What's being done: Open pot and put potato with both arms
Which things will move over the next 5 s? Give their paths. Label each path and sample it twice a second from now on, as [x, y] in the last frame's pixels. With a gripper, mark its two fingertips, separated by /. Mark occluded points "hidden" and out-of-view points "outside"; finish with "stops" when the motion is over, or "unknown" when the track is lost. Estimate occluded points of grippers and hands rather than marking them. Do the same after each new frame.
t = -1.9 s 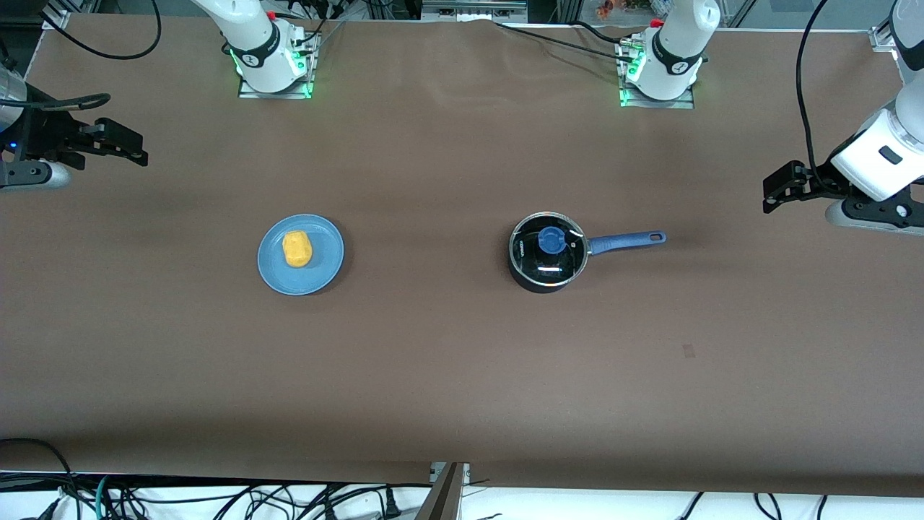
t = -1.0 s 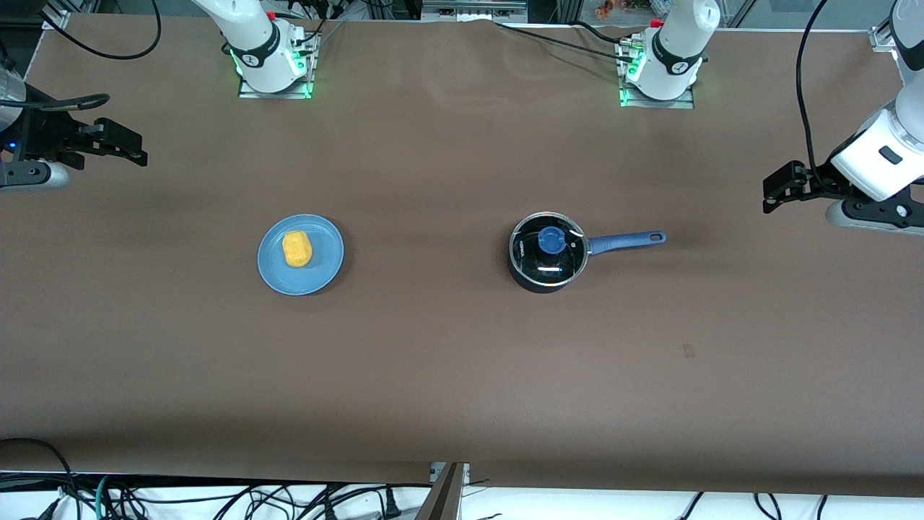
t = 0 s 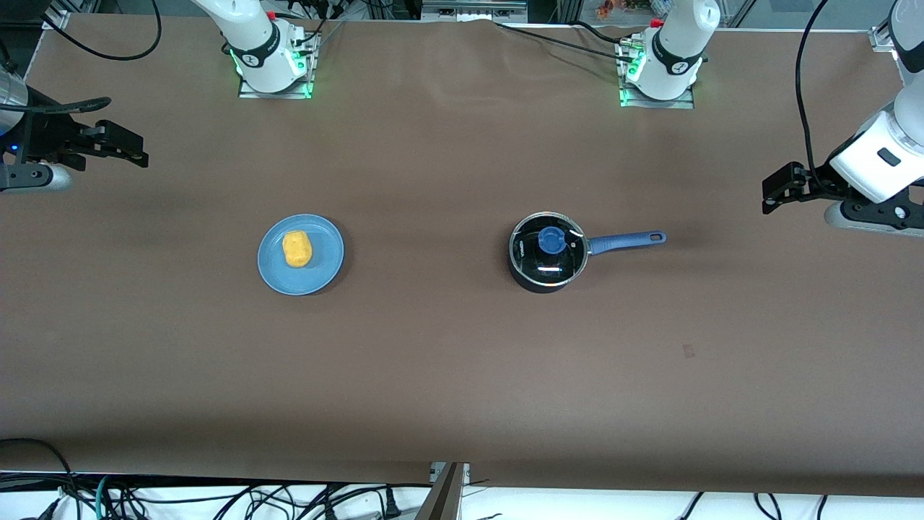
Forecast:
robot's left gripper: [766, 208]/[826, 215] [766, 208]/[825, 215] [766, 208]/[825, 215] [766, 208]/[825, 215] [766, 208]/[825, 215] [766, 208]/[825, 216] [759, 207]/[818, 216] [755, 204]/[813, 210] [752, 204]/[810, 210] [751, 207]/[808, 212] [745, 198]/[801, 203]
robot's right gripper: [86, 165]/[144, 162] [86, 165]/[143, 162] [87, 167]/[144, 164] [85, 167]/[142, 164] [87, 170]/[144, 167] [88, 171]/[146, 167] [88, 171]/[146, 167] [88, 171]/[146, 167] [95, 178]/[151, 174] [115, 190]/[169, 186] [163, 226]/[214, 219]

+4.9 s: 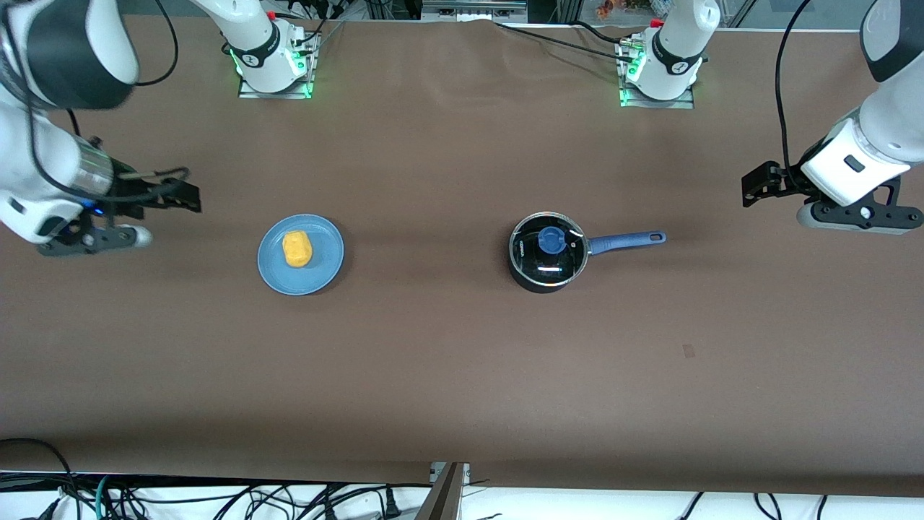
yellow potato: [297, 248] [297, 248] [297, 248] [297, 248] [297, 248] [297, 248] [297, 248] [297, 248] [296, 251] [300, 259] [396, 243]
glass lid with blue knob: [549, 248] [549, 248] [549, 248] [549, 248] [549, 248] [549, 248] [549, 248] [549, 248] [552, 247] [609, 235] [689, 236]
robot's left gripper: [746, 201]/[803, 206] [745, 200]/[800, 205] [714, 228]/[764, 234] [600, 224]/[645, 223] [540, 236]/[580, 230] [527, 234]/[565, 228] [532, 236]/[564, 231] [540, 237]/[557, 235] [543, 236]/[559, 234] [594, 222]/[612, 221] [677, 216]/[695, 217]
robot's right gripper: [146, 215]/[198, 208] [207, 260]/[254, 251] [233, 263]/[276, 254] [253, 258]/[292, 249] [262, 253]/[300, 245] [274, 252]/[311, 246] [275, 253]/[312, 247] [276, 258]/[313, 251] [286, 259]/[308, 255] [287, 266]/[309, 261] [373, 248]/[398, 246]

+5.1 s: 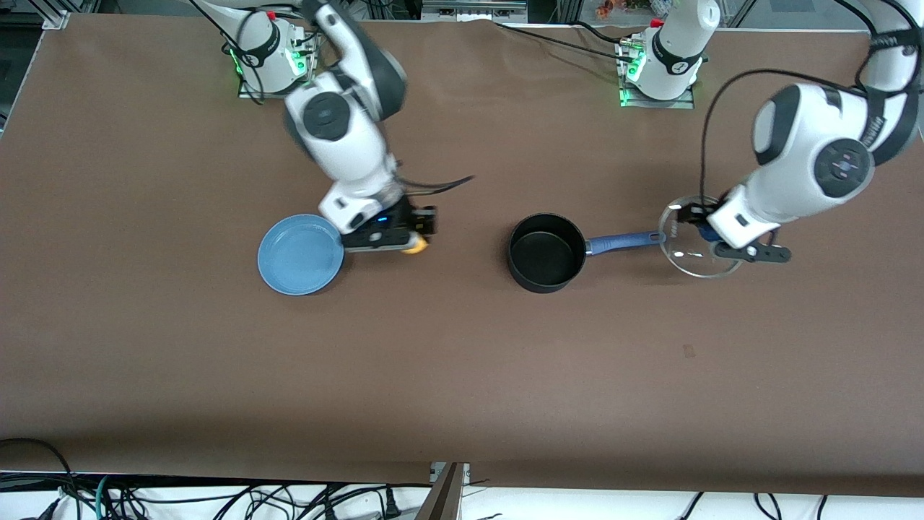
yellow potato: [413, 240] [502, 241] [540, 240] [546, 247] [550, 248] [554, 247] [556, 247] [560, 258] stops
glass lid with blue knob: [703, 237] [712, 279] [707, 301] stops
robot's left gripper: [691, 222]/[708, 224] [704, 266]/[720, 269] [702, 286]/[717, 289] [699, 288]/[736, 294] [711, 284]/[751, 291] [753, 251]/[806, 259] [782, 194]/[842, 202] [778, 184]/[838, 188] [771, 185]/[829, 188] [762, 186]/[820, 189] [753, 183]/[810, 185]
robot's right gripper: [396, 243]/[421, 242] [493, 241]/[518, 243] [535, 242]/[558, 242] [538, 244]/[562, 244] [500, 255]/[540, 257] [380, 255]/[428, 251] [213, 234]/[270, 226] [98, 181]/[161, 178] [72, 156]/[134, 156] stops

